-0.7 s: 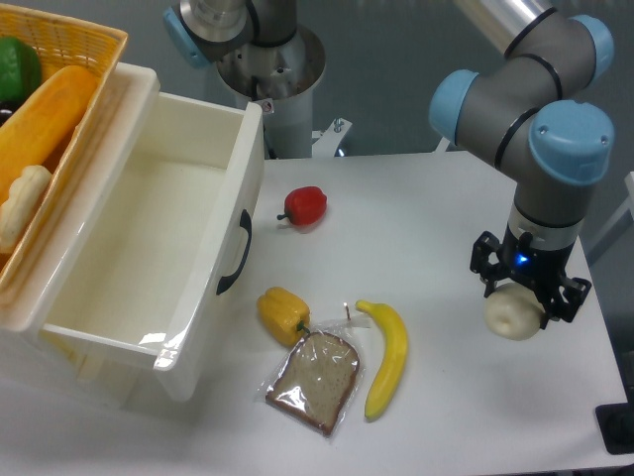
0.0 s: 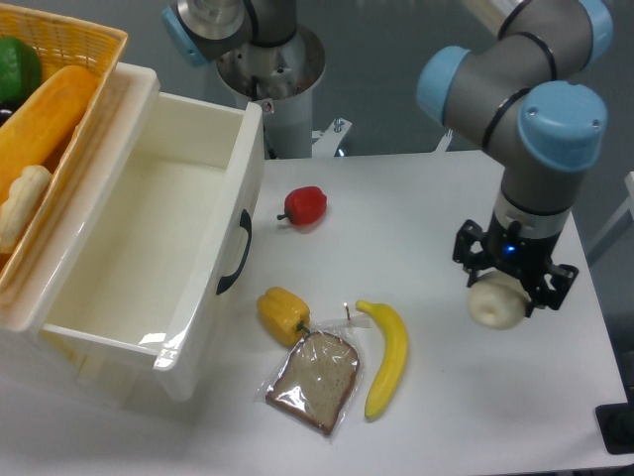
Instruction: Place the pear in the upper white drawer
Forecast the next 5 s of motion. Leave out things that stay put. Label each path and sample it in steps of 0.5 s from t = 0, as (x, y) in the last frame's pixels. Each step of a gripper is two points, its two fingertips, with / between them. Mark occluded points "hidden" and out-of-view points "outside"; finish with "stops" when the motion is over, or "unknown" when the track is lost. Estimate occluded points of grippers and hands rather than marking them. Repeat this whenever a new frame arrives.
pale cream pear: (497, 300) (399, 271) (300, 242) (202, 212) (184, 210) (166, 208) (162, 224) (175, 264) (174, 263) stops
black two-finger gripper: (471, 286)/(528, 315) (376, 255)/(430, 287) (282, 225)/(333, 258) (187, 194)/(235, 229) (174, 194)/(212, 231) (162, 193)/(190, 232) (155, 198)/(175, 239) (156, 210)/(171, 251) (196, 211)/(232, 251) (236, 211)/(293, 251) (341, 245)/(406, 275)

